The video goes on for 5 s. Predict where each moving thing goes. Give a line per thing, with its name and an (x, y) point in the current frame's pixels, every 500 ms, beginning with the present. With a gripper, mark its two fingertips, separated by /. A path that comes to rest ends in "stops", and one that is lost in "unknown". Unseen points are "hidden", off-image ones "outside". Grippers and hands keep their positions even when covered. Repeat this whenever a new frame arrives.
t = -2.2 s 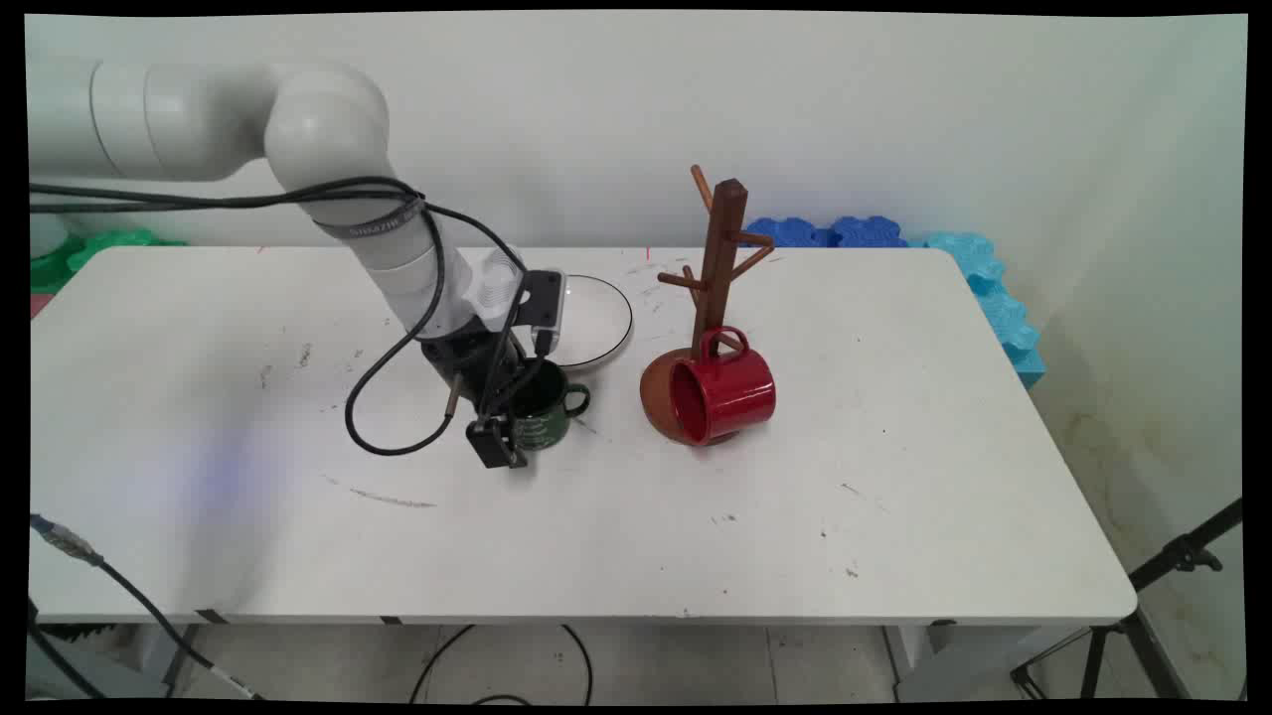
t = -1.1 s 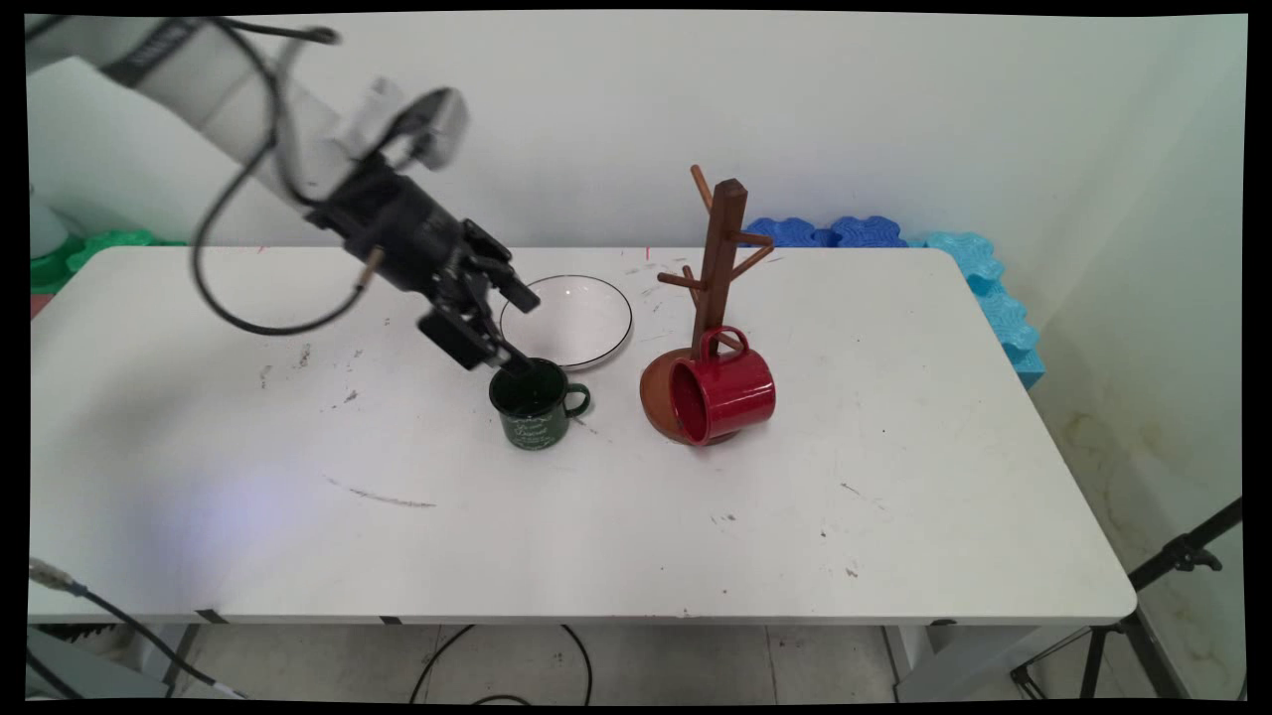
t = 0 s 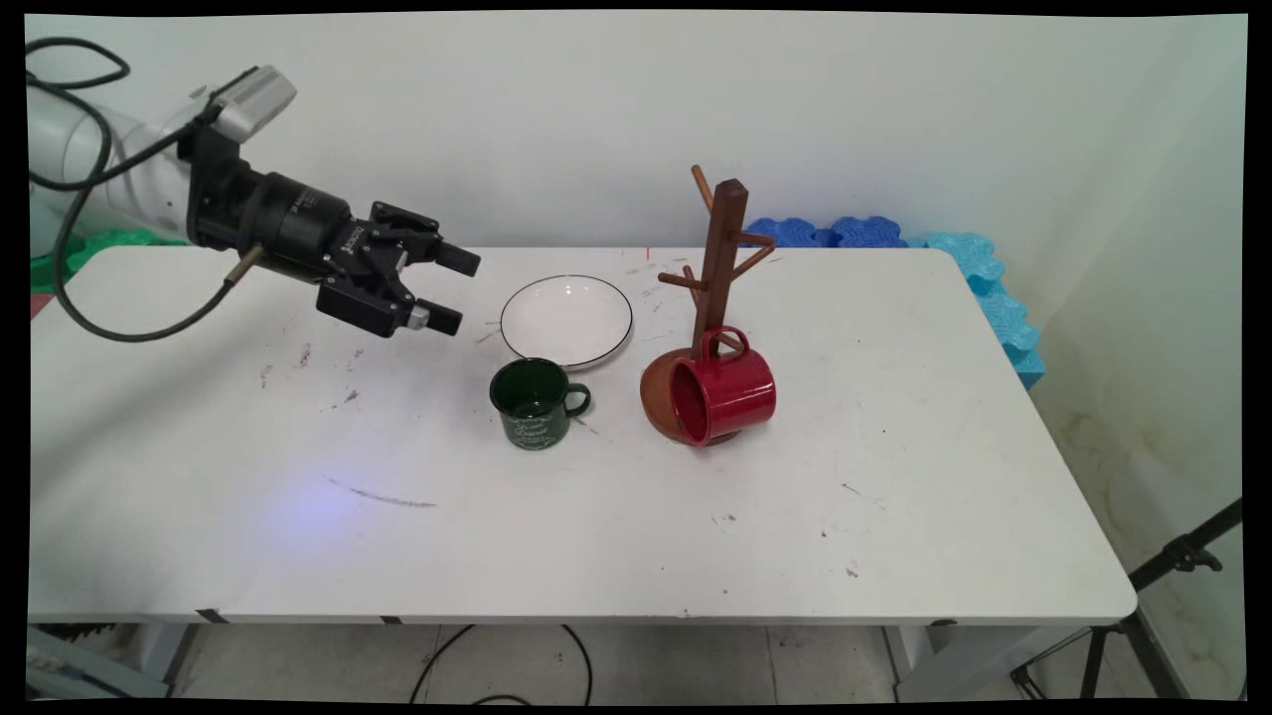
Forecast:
gripper: (455, 324)/(475, 264) (466, 315)/(482, 255) (483, 304)/(495, 242) (562, 296)/(555, 242) (623, 334)/(598, 283) (666, 388)/(629, 338) (681, 415)/(644, 362) (693, 431)/(657, 377) (712, 429)/(676, 379) (721, 429)/(687, 381) (739, 431)/(706, 383)

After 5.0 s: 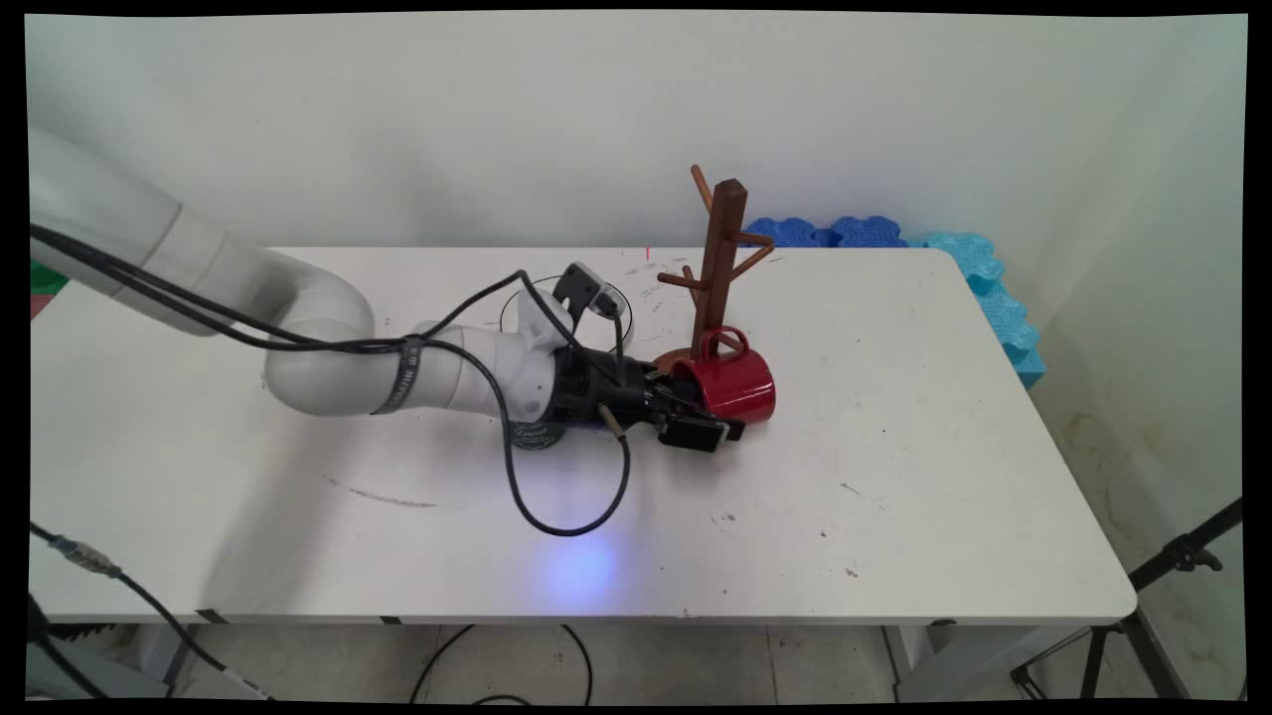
red mug: (723, 391) (723, 391) (723, 391) (732, 388) (737, 394) (742, 401) (735, 399) (728, 397) (708, 396) (669, 399) (631, 402)
gripper: (739, 431)/(706, 383) (752, 426)/(720, 383) (758, 423)/(732, 392) (752, 420)/(744, 410) (757, 427)/(749, 418) (761, 435)/(754, 425) (753, 435)/(746, 424) (745, 435)/(738, 423) (720, 437)/(715, 425) (673, 443)/(669, 431) (626, 448)/(623, 436)

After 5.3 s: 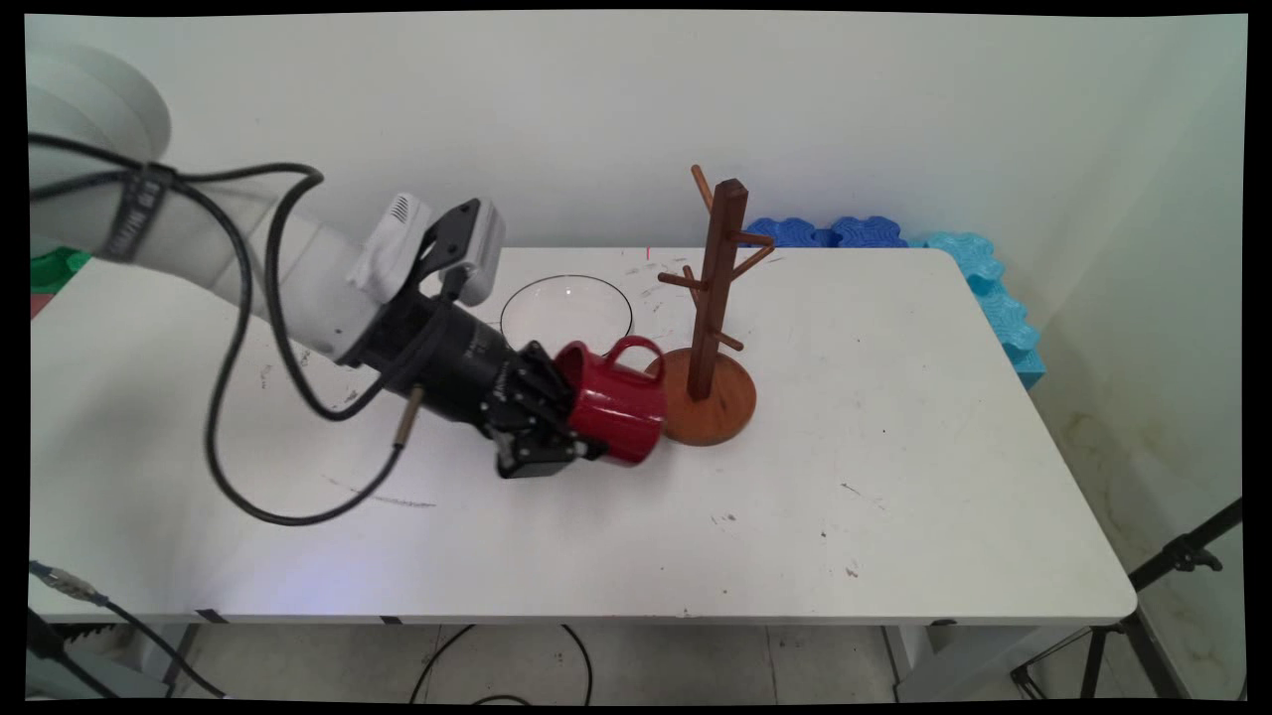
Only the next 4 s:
red mug: (610, 403) (543, 403) (512, 415) (500, 431) (511, 450) (530, 465) (541, 471) stops
gripper: (600, 451)/(598, 439) (527, 453)/(527, 441) (492, 465)/(495, 453) (481, 480)/(485, 468) (495, 495)/(499, 483) (516, 508)/(520, 496) (529, 517)/(533, 498) (537, 532)/(541, 489) (545, 546)/(549, 481)

